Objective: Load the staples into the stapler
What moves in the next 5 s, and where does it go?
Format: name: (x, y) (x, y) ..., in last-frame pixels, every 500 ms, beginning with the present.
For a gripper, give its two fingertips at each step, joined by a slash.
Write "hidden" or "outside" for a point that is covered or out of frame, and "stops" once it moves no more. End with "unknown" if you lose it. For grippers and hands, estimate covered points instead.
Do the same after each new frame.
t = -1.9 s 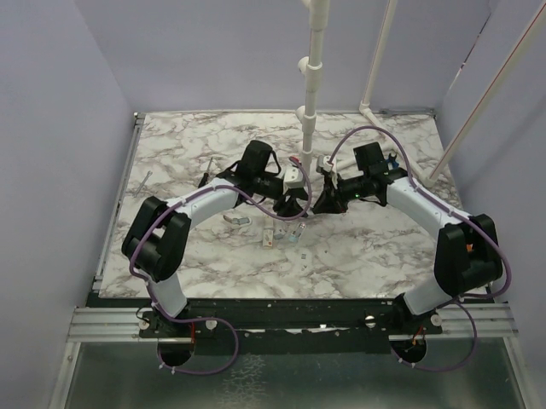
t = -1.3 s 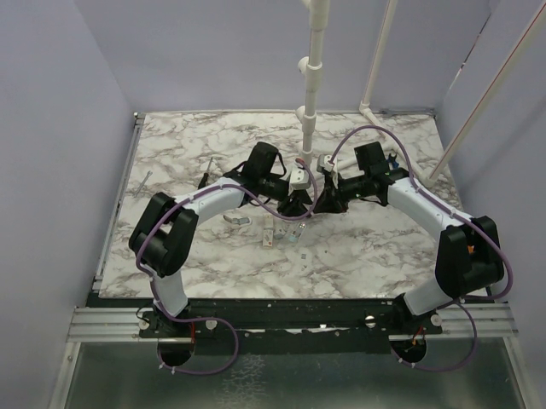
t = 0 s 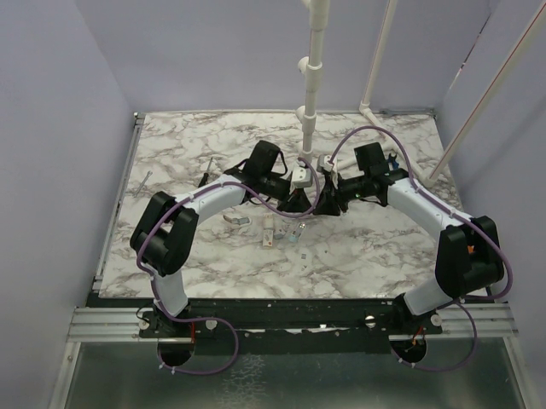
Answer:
thin strip of staples: (311, 212) (291, 206) (264, 196) (258, 193) (258, 196) (259, 200) (274, 212) (296, 222) (305, 227) hidden hidden
robot's left gripper: (312, 209)/(312, 211) (293, 205)/(293, 207) (260, 191)/(260, 193) (256, 190)/(258, 192) (257, 192)/(258, 194) (257, 196)/(258, 198) (273, 207)/(273, 209) (294, 218)/(295, 220) (306, 224)/(306, 226) (294, 227)/(294, 229) (292, 229)/(291, 231)
robot's right gripper: (313, 212)/(314, 205) (316, 215)/(319, 202) (304, 217)/(306, 207) (297, 215)/(299, 205) (300, 220)/(302, 212) (304, 226)/(306, 219) (307, 229)/(309, 223) (319, 217)/(323, 211) (326, 210)/(330, 204) (309, 229)/(311, 223) (305, 232)/(307, 227)

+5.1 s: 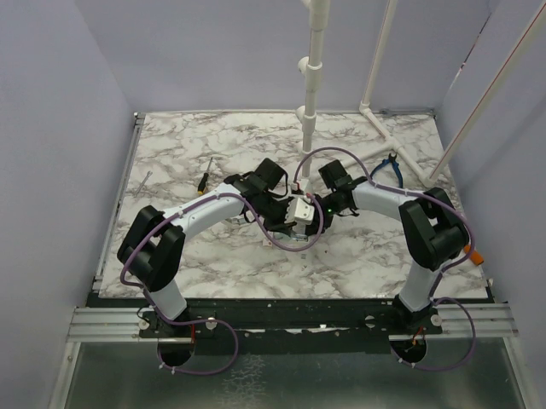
robot's left gripper: (292, 231)/(291, 233) (292, 232)/(291, 235) (293, 237)/(291, 239) (299, 240)/(297, 242) stops
robot's right gripper: (305, 234)/(307, 229) (305, 241)/(307, 235) (304, 243)/(306, 238) (316, 229)/(318, 223) (322, 224)/(325, 219) stops

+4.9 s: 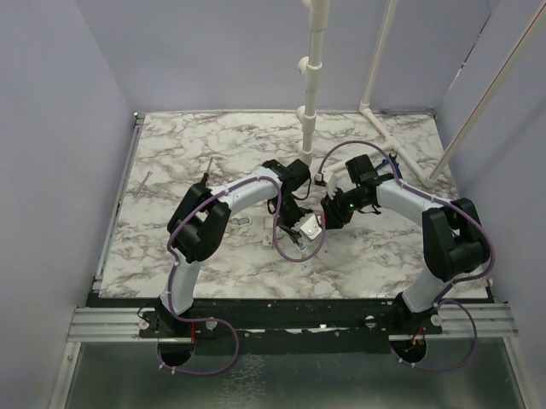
robot's left gripper: (300, 239)/(298, 240) (299, 239)/(298, 241) (299, 240)/(297, 242) (299, 240)/(297, 242) (300, 242)/(298, 244) (300, 242)/(298, 245) (301, 241)/(294, 249) (306, 224)/(298, 236) (279, 215)/(272, 230) (285, 222)/(280, 232) (285, 229)/(283, 235)
robot's right gripper: (323, 228)/(326, 222) (323, 228)/(326, 223) (323, 228)/(326, 223) (323, 228)/(326, 223) (323, 228)/(326, 224) (323, 229)/(326, 224) (323, 229)/(326, 224) (323, 229)/(326, 224) (321, 234)/(323, 227) (311, 244)/(313, 239) (306, 246)/(308, 241)

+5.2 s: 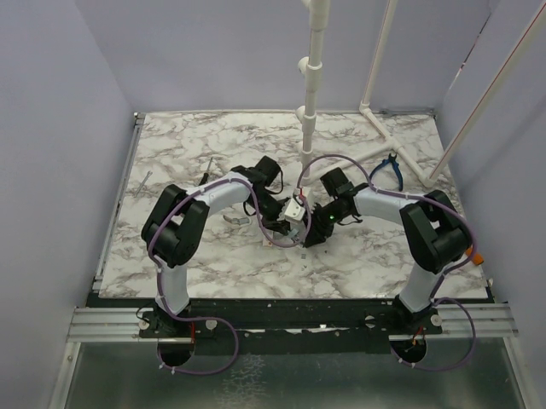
light blue stapler: (294, 236) (297, 235) (298, 236) (299, 237) (301, 232) (307, 216) (311, 202) hidden hidden hidden hidden
robot's left gripper: (290, 231)/(288, 235) (294, 230)/(290, 240) (296, 225)/(289, 241) (294, 232)/(288, 245) (292, 234)/(290, 239) (302, 216)/(302, 221) (309, 209)/(310, 211) (310, 211)/(312, 213) (310, 218)/(312, 220) stops
robot's right gripper: (305, 245)/(307, 241) (306, 243)/(309, 236) (320, 242)/(323, 233) (322, 243)/(325, 234) (325, 235)/(327, 226) (326, 217)/(328, 202) (325, 215)/(326, 194) (323, 208)/(324, 185) (320, 216)/(318, 193) (318, 216)/(316, 199) (317, 217)/(315, 208)

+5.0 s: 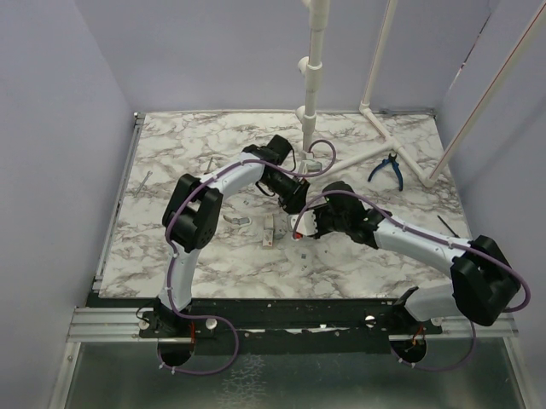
light blue stapler: hidden (298, 213) (290, 202) stops
robot's left gripper: (307, 220)/(308, 223) (292, 216)/(293, 220) (283, 202)/(284, 207) (283, 193)/(284, 207) (266, 175)/(271, 192) (203, 189)/(218, 207) (212, 212)/(221, 230) (222, 213)/(225, 221) (233, 215)/(235, 221) (245, 213)/(246, 218) (253, 215)/(253, 220)
robot's right gripper: (317, 217)/(315, 208) (328, 224)/(330, 199) (335, 226)/(340, 203) (335, 230)/(339, 206) (333, 228)/(337, 205) (322, 223)/(324, 200) (321, 226)/(323, 204) (321, 229)/(322, 207) (321, 229)/(323, 209) (323, 230)/(325, 209) (327, 233)/(330, 212)

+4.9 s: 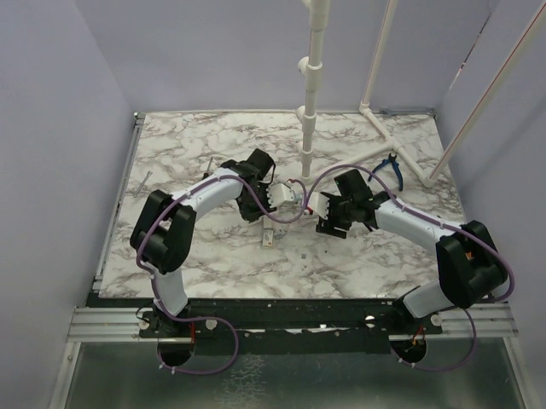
small open staple tray: hidden hidden (251, 220) (252, 220) (253, 219) (264, 205) hidden hidden hidden hidden hidden
robot's left gripper: (252, 215)/(253, 220) (250, 207)/(254, 227) (237, 208)/(244, 229) (244, 215)/(248, 229) (246, 218)/(248, 224) (262, 200)/(264, 205) (274, 214)/(275, 217) (282, 222)/(284, 224) (284, 230)/(285, 231) (285, 234)/(286, 236) (285, 235)/(287, 237)
robot's right gripper: (327, 232)/(329, 212) (328, 233)/(330, 213) (328, 234)/(330, 214) (328, 234)/(330, 215) (322, 228)/(324, 209) (309, 215)/(310, 194) (301, 223)/(298, 198) (296, 224)/(293, 200) (297, 230)/(293, 206) stops

